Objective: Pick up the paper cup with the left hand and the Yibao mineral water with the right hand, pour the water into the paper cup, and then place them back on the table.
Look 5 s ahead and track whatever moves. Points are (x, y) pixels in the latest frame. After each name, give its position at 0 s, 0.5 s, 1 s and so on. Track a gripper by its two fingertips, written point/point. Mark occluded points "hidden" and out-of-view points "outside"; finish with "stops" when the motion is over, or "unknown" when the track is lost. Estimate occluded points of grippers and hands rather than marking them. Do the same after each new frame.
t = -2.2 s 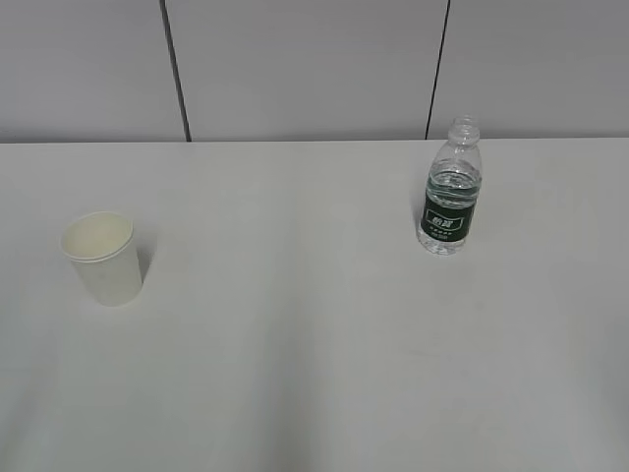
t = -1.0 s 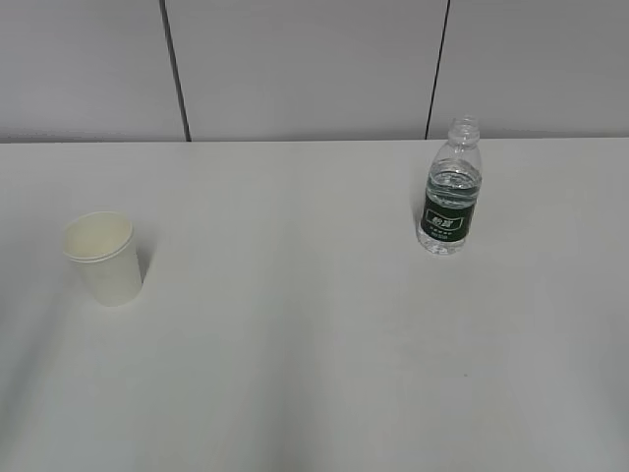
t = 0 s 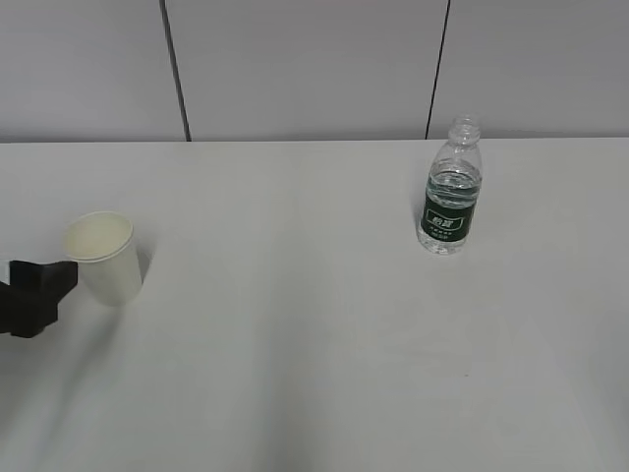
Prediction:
white paper cup: (102, 258) (102, 258) (102, 258) (102, 258) (99, 257) (108, 250) (138, 234) (158, 224) (159, 227) stops
robot's left gripper: outside/(58, 271) (38, 277)/(91, 288) (60, 277)/(118, 286) (81, 265)/(136, 273) (80, 260)/(131, 265) (90, 261)/(128, 265) (131, 225)/(167, 237) (152, 226)/(185, 241) (156, 228)/(188, 243) stops
robot's right gripper: outside outside outside outside outside outside outside outside outside (502, 222)/(552, 207) (450, 219)/(498, 205)

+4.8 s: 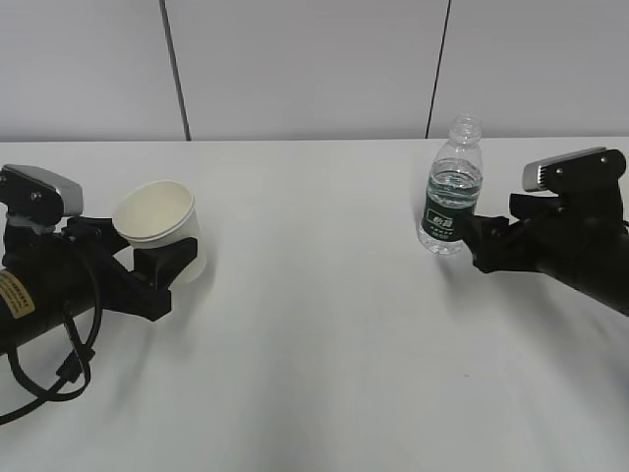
white paper cup: (160, 231) (160, 231) (160, 231) (177, 236) (198, 242) (214, 247) (222, 258) (224, 261) (227, 270) (231, 276) (231, 276)
clear water bottle with green label: (451, 190) (452, 189) (453, 188) (407, 178) (346, 165) (292, 156) (285, 168) (286, 175) (287, 179) (287, 179) (284, 174)
robot's left gripper: (156, 232)/(189, 247) (156, 232)/(189, 248) (156, 232)/(189, 248) (156, 233)/(189, 248) (194, 241)/(225, 261) (209, 245)/(240, 264) (218, 254)/(247, 276) (219, 256)/(248, 279) (221, 265)/(249, 290) (225, 270)/(251, 297) (224, 271)/(251, 298)
robot's right gripper: (461, 222)/(509, 207) (433, 214)/(478, 202) (416, 208)/(455, 198) (412, 208)/(440, 199) (343, 189)/(369, 173) (271, 181)/(295, 157) (269, 193)/(288, 160) (272, 195)/(285, 157) (280, 190)/(285, 151) (285, 184)/(285, 146) (282, 176)/(281, 138)

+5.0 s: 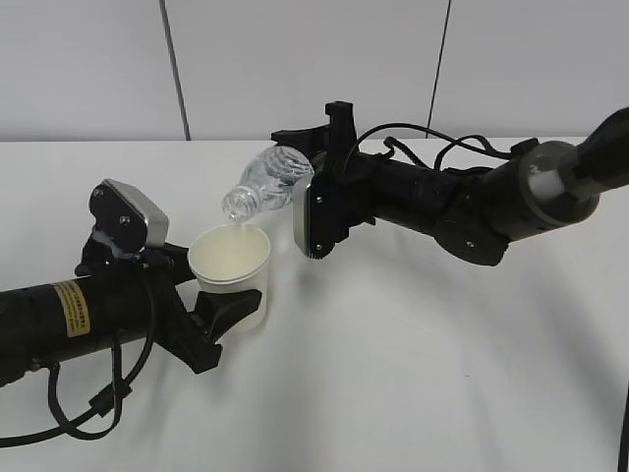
white paper cup: (231, 276) (231, 276) (231, 276) (231, 276) (231, 277) (231, 278) (231, 279) (231, 279) (230, 278) (218, 267) (191, 239)
clear water bottle with green label: (284, 174) (283, 174) (283, 175) (283, 175) (284, 175) (284, 174) (284, 173) (284, 173) (285, 168) (293, 153) (312, 116)
robot's left gripper: (224, 271)/(251, 298) (225, 270)/(251, 297) (225, 270)/(251, 297) (225, 270)/(251, 297) (226, 271)/(251, 297) (225, 271)/(251, 298) (225, 272)/(251, 298) (225, 272)/(251, 298) (224, 273)/(250, 299) (215, 264)/(243, 286) (182, 234)/(215, 250)
robot's right gripper: (282, 176)/(281, 138) (283, 176)/(281, 138) (283, 176)/(280, 138) (284, 175)/(280, 138) (285, 173)/(281, 136) (286, 172)/(281, 135) (286, 171)/(281, 134) (286, 170)/(281, 134) (285, 170)/(282, 133) (280, 162)/(293, 124) (290, 134)/(318, 108)

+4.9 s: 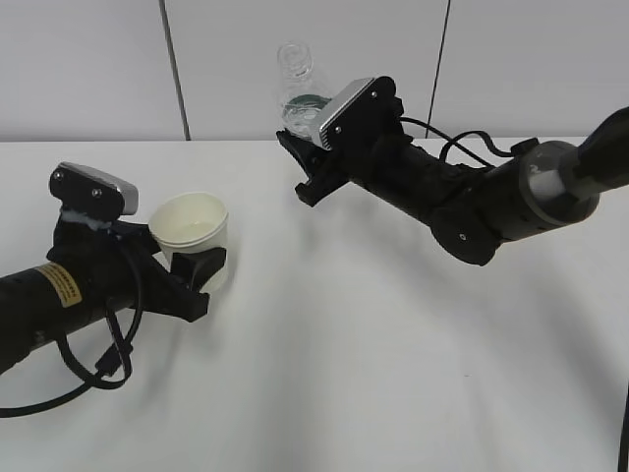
white paper cup: (192, 242) (190, 226) (191, 216) stops
clear water bottle with green label: (311, 115) (320, 119) (327, 121) (351, 133) (423, 153) (467, 163) (473, 174) (470, 178) stops
robot's left gripper: (185, 242)/(218, 258) (178, 218)/(210, 229) (186, 217)/(216, 227) (169, 238)/(212, 250) (132, 226)/(180, 237) (95, 169)/(148, 181) (97, 169)/(151, 182) (98, 177)/(151, 190) (98, 177)/(151, 190) (96, 180)/(150, 192) (78, 232)/(134, 238)
robot's right gripper: (288, 136)/(316, 109) (303, 145)/(332, 124) (303, 143)/(333, 122) (320, 151)/(351, 135) (399, 171)/(433, 165) (441, 176)/(477, 173) (445, 188)/(481, 186) (440, 193)/(478, 190) (436, 203)/(483, 198) (447, 241)/(495, 237) (452, 231)/(500, 224)

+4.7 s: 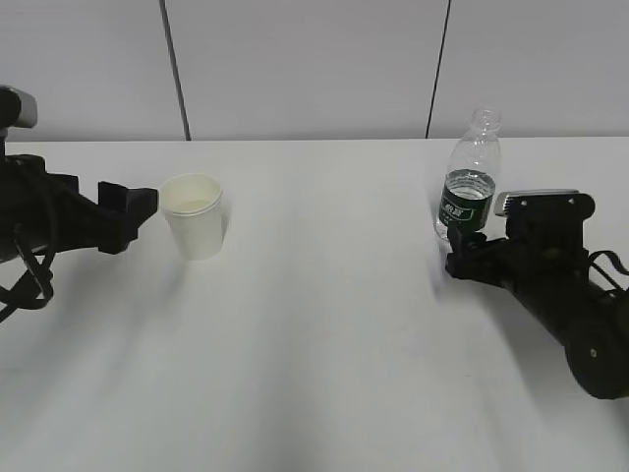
robot's left gripper: (92, 190)/(146, 199) (72, 278)/(131, 287) (0, 404)/(58, 420) outside outside stops
robot's right gripper: (453, 234)/(503, 230) (470, 259)/(521, 250) (557, 316)/(617, 300) outside outside stops

